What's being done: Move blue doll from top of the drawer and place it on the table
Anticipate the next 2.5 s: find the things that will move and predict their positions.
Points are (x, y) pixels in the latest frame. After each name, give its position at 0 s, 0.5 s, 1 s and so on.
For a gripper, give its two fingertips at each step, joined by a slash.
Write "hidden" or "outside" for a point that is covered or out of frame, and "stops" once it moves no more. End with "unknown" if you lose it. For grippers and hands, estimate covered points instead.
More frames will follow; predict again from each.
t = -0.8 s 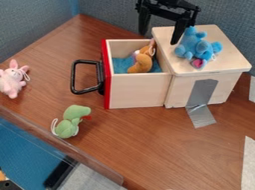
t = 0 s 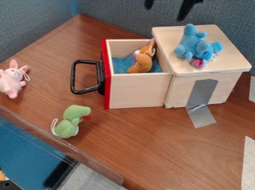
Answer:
blue plush doll: (197, 47) (196, 49) (191, 54) (186, 60) (177, 81) (162, 127)
black robot gripper: (147, 10)/(179, 21) (172, 22)/(203, 34) (176, 41)/(205, 53) (176, 49)/(196, 58) (171, 67)/(188, 75) (160, 109)/(170, 118)

